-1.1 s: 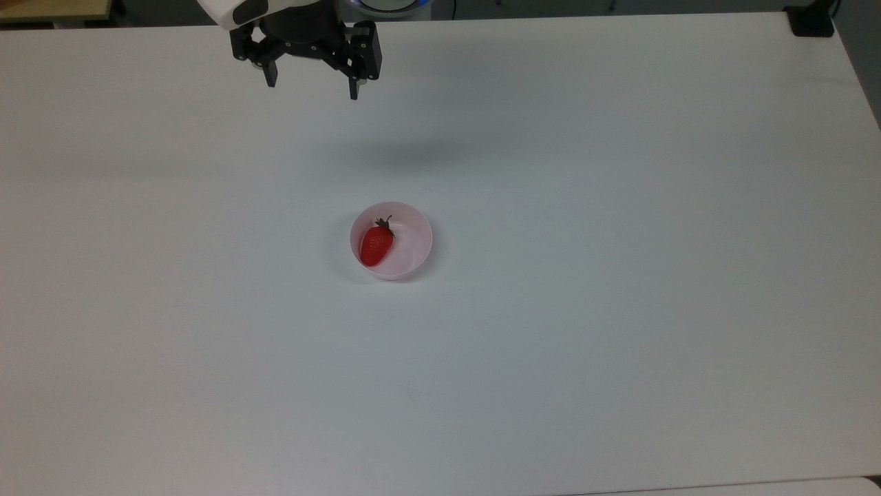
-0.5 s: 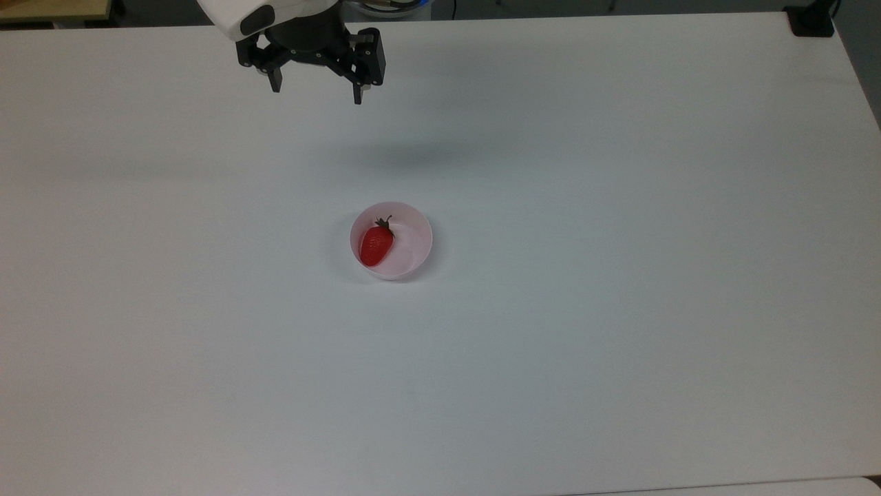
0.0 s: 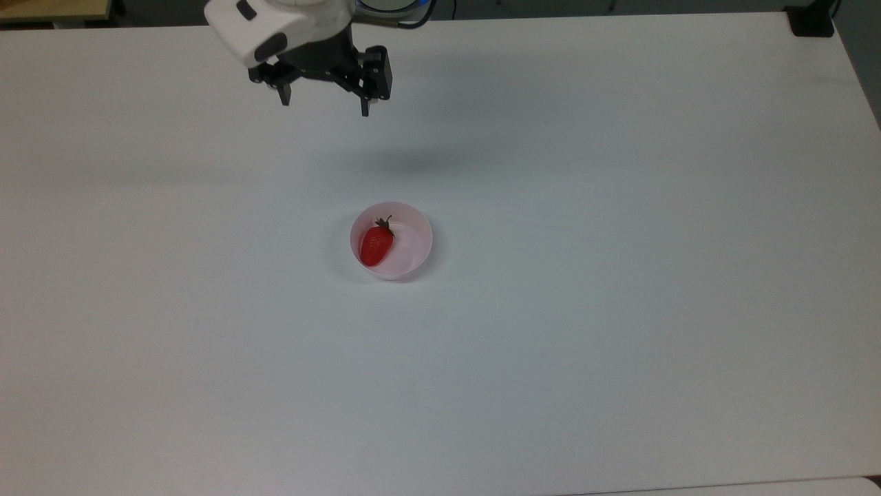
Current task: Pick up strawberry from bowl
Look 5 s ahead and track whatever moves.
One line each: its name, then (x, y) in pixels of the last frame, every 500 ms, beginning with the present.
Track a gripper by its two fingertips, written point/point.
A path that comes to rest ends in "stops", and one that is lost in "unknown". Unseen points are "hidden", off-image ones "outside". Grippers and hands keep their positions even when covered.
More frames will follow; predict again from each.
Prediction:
red strawberry: (377, 244) (377, 244) (377, 244) (377, 244) (377, 243) (379, 243) (384, 245) (385, 245) (366, 224) (287, 217) (219, 232)
robot gripper: (286, 105)/(365, 116) (328, 169)/(402, 175) (343, 209)/(407, 213) (353, 222)/(405, 232) (357, 227)/(404, 240) (361, 236)/(405, 247) (368, 241)/(408, 251) (370, 242)/(403, 251) (351, 221)/(385, 230) (270, 216)/(307, 220) (201, 233)/(239, 233)

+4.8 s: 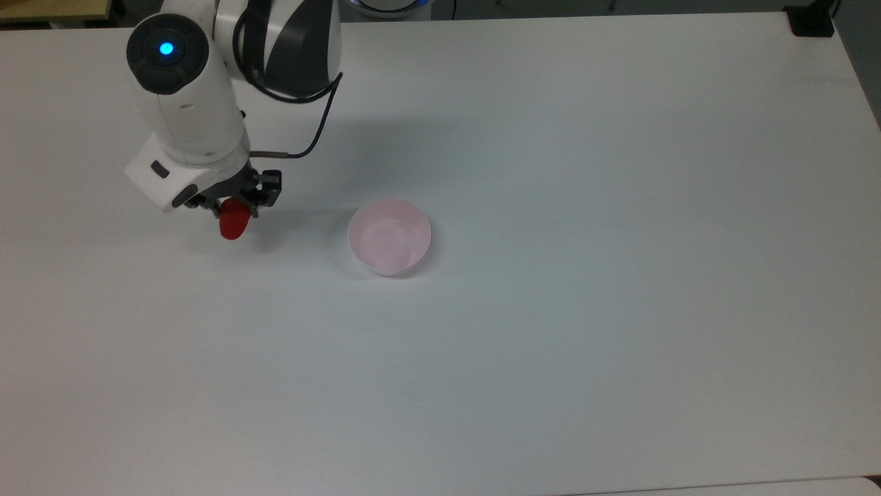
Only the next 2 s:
red strawberry: (235, 216) (202, 248) stops
robot gripper: (218, 216)/(256, 218) (183, 249)/(222, 249) (164, 250)/(233, 246) (210, 180)/(291, 183) (293, 83)/(377, 94)

